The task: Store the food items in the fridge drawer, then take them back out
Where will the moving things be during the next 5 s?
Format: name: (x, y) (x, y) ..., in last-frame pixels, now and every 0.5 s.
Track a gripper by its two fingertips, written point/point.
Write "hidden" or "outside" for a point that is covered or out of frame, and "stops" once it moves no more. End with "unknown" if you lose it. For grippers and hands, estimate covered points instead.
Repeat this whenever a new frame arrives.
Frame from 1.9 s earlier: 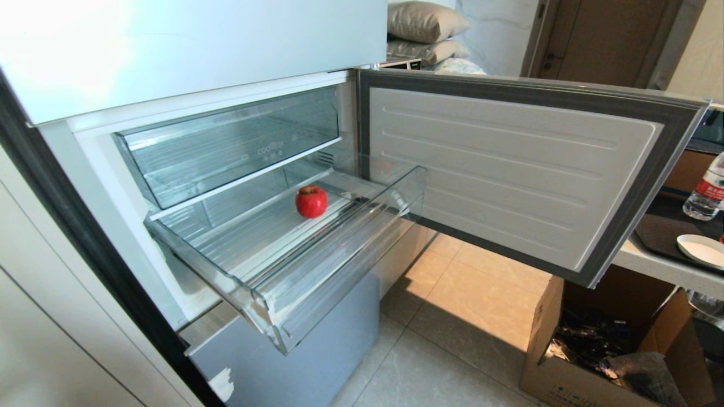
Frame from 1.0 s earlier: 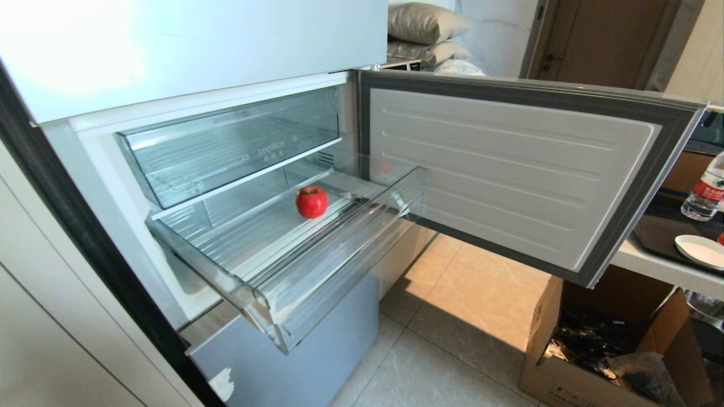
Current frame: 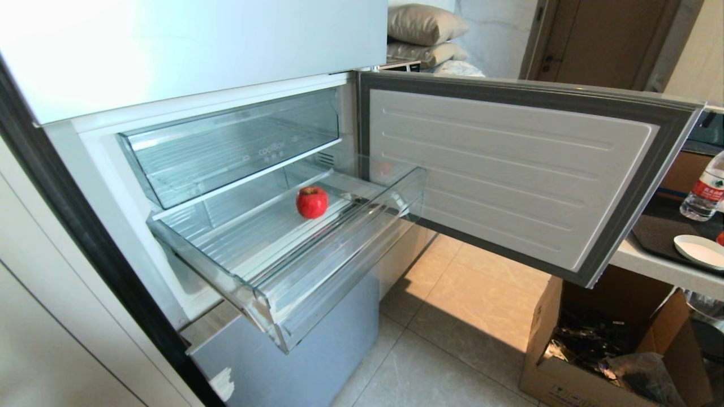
red apple: (312, 202) (366, 200) (457, 205) (535, 214) (542, 216) stops
clear plastic fridge drawer: (290, 239) (351, 235) (454, 239) (543, 249) (550, 252) stops
robot's right gripper: outside outside outside outside outside (689, 162)/(691, 162) (587, 174)/(622, 178) (555, 190)/(601, 194) (537, 205)/(583, 209) (529, 210)/(575, 215) (535, 212)/(563, 215)

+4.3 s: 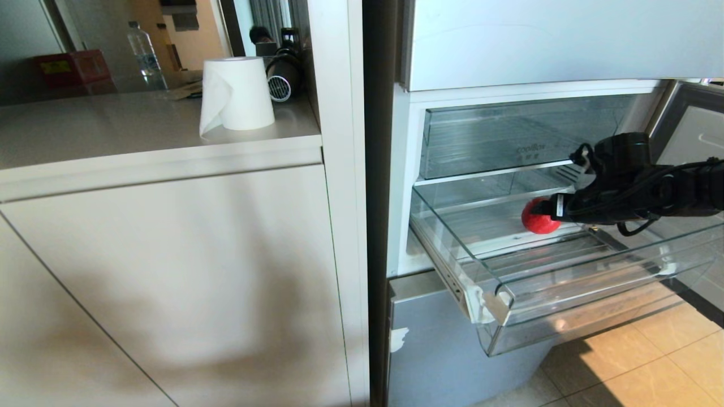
red apple: (542, 216) (545, 214) (549, 211) (585, 182) (709, 162) hidden (701, 406) (719, 406) stops
clear plastic fridge drawer: (550, 252) (550, 252) (550, 252) (550, 252) (550, 252) (550, 252) (550, 252) (549, 252) (531, 248) (428, 237) (324, 237)
robot's right gripper: (531, 209)/(577, 214) (534, 213)/(565, 216) (537, 209)/(565, 211) (573, 180)/(607, 183) (709, 163)/outside outside outside outside outside stops

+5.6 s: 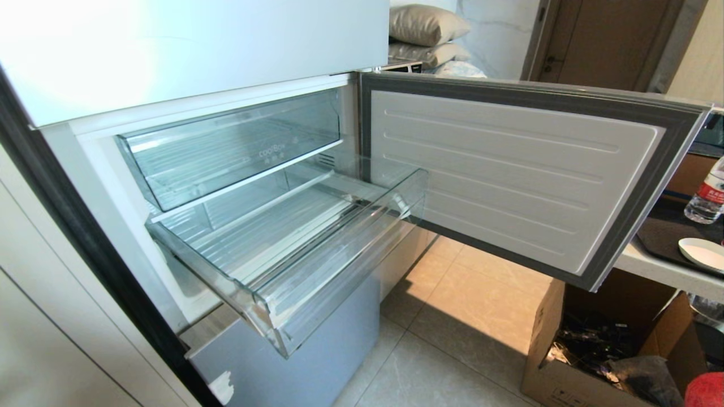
red apple: (722, 406) hidden hidden hidden hidden (717, 240) (705, 241) stops
robot's right gripper: outside outside outside outside outside (713, 233)/outside (703, 229)/outside (707, 219)/outside (715, 214)/outside outside (637, 300)/(638, 299)

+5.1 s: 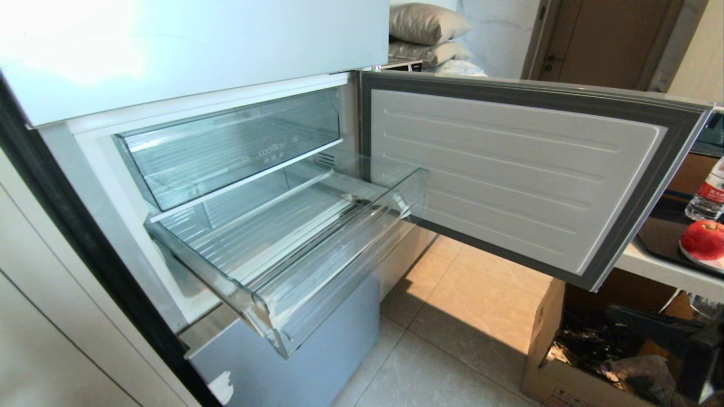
clear plastic fridge drawer: (290, 240) (290, 240) (289, 239) (281, 233) (266, 222) (264, 220) (264, 220) (264, 220) (264, 220) (290, 218) (344, 213)
robot's right gripper: (609, 308)/(611, 308) (498, 278)/(498, 278) (417, 248)/(418, 248) (369, 224)/(369, 224) (379, 220)/(380, 220) (550, 273)/(551, 273) outside outside outside stops

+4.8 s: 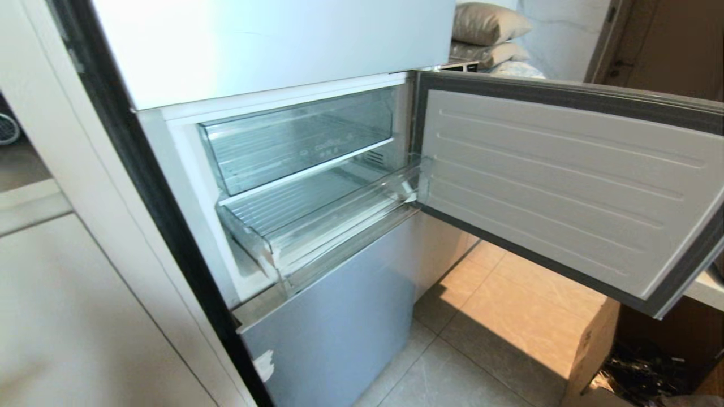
clear plastic fridge drawer: (324, 214) (364, 213) (364, 213) (364, 213) (361, 210) (354, 203) (348, 198) stops
robot's right gripper: outside outside (659, 323)/(660, 322) (506, 250)/(507, 249) (417, 233)/(417, 233) (390, 208)/(391, 208) (408, 223)/(409, 223) (586, 224)/(587, 223) outside outside outside

